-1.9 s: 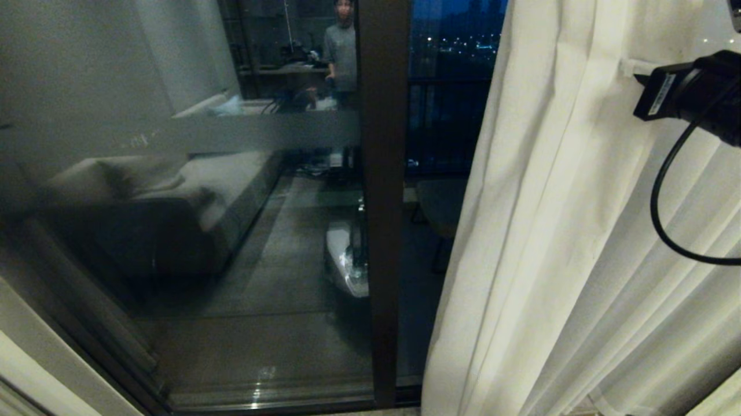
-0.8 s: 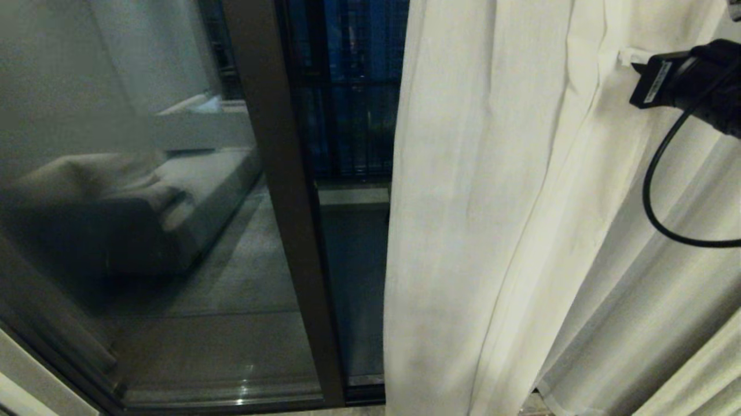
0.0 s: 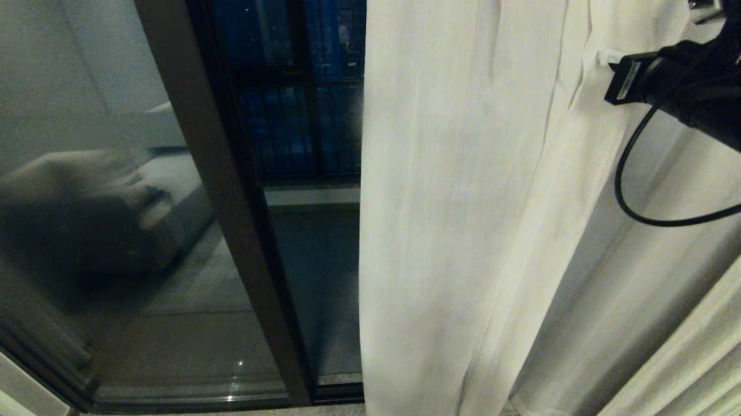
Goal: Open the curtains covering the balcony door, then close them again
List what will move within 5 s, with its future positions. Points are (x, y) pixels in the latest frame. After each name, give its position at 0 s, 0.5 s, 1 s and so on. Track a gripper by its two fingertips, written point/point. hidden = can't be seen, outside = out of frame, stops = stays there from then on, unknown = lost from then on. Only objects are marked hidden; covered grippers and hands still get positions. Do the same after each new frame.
white sheer curtain: (512, 199) (491, 199) (475, 196) (457, 194) (452, 194) (469, 194) (468, 192) (463, 191) (486, 188) (526, 190) (553, 192)
robot's right gripper: (605, 47)/(607, 47) (602, 50)/(604, 50) (602, 52)/(604, 52) (603, 52)/(605, 51) (604, 52)/(606, 52) (609, 50)/(611, 49) (616, 39)/(618, 39) (616, 19)/(619, 19) outside outside outside

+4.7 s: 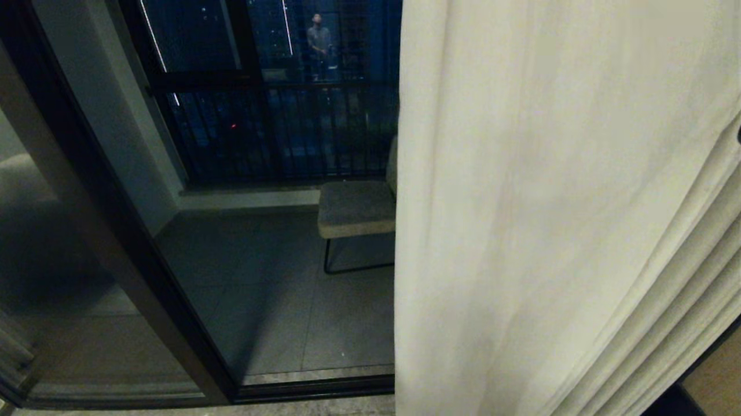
white sheer curtain: (540, 191) (560, 193) (580, 196) (597, 203) (608, 210) (609, 211) (597, 204) (560, 188) (546, 188) (541, 193) (540, 194)
robot's right gripper: outside outside outside outside outside outside outside (691, 17)/(696, 16) (660, 47)/(694, 40) (683, 135)/(732, 124) (719, 251)/outside

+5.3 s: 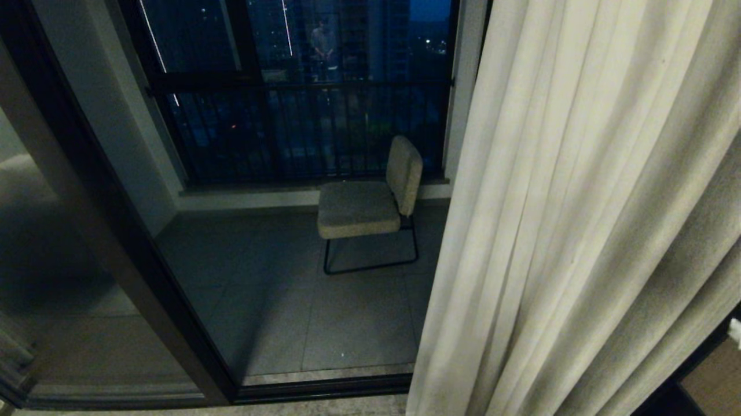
robot's right gripper: (736, 308)/(738, 307) outside outside outside stops

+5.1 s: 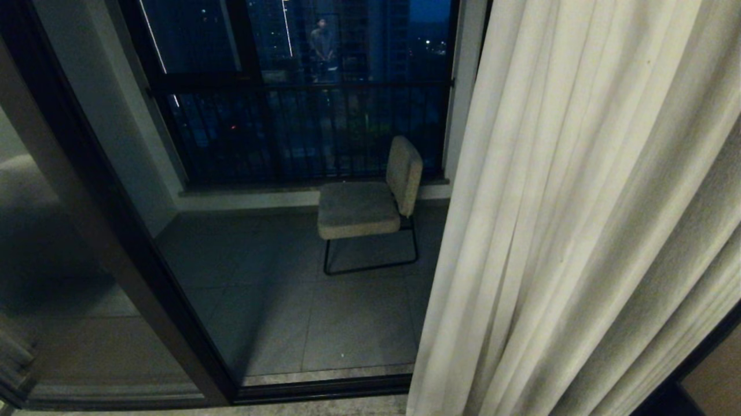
robot's right gripper: outside outside outside (655, 104)/(703, 93) (585, 76)/(638, 70) (564, 74)/(617, 69) (564, 73)/(599, 69) (585, 69)/(586, 69) (580, 60)/(582, 60) (591, 63)/(593, 63) (605, 75)/(606, 75)

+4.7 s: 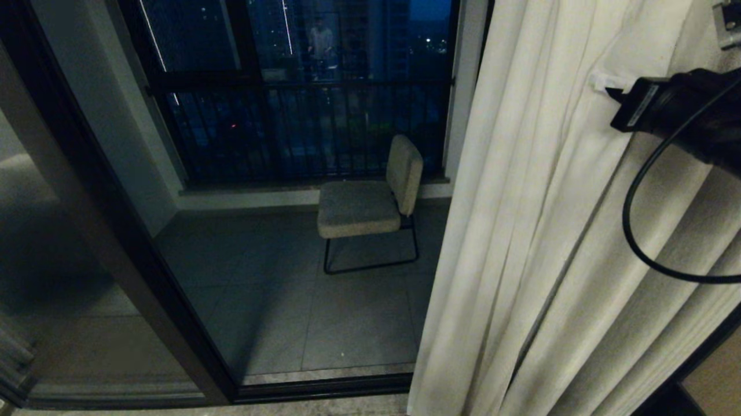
white sheer curtain: (530, 194) (534, 194) (536, 194) (555, 196) (579, 200) (603, 210) (612, 212) (614, 219) (615, 223) stops
robot's right gripper: (598, 68)/(599, 68) (606, 79)/(608, 79) (608, 78)/(610, 78) (609, 78)/(610, 78) (607, 77)/(609, 77) (600, 79)/(602, 79) (577, 71)/(579, 71) (559, 65)/(561, 65) (544, 57)/(545, 56) (534, 55)/(536, 55) (529, 57)/(531, 56)

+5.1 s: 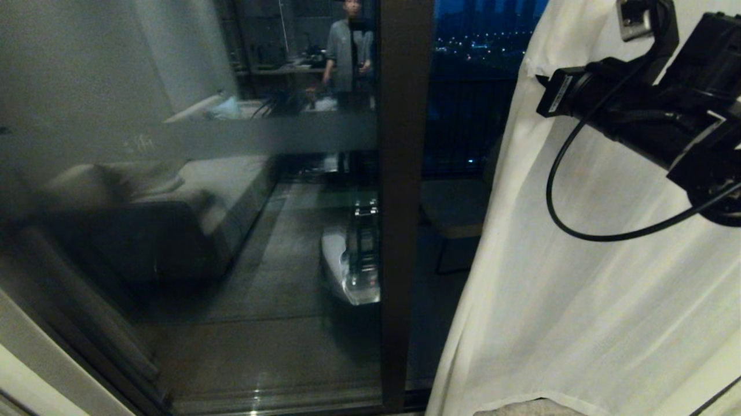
white sheer curtain: (614, 225) (614, 225) (614, 223) (614, 222) (615, 221) (610, 221) (612, 222) (600, 216) (587, 210) (584, 210) (596, 216)
robot's right gripper: (529, 57)/(530, 57) (528, 58)/(529, 58) (528, 58)/(530, 58) (530, 59)/(531, 59) (530, 63)/(531, 63) (531, 64)/(532, 63) (532, 62)/(534, 62) (495, 51)/(496, 50) (459, 67)/(461, 67) (447, 77)/(449, 77) (493, 76)/(495, 76)

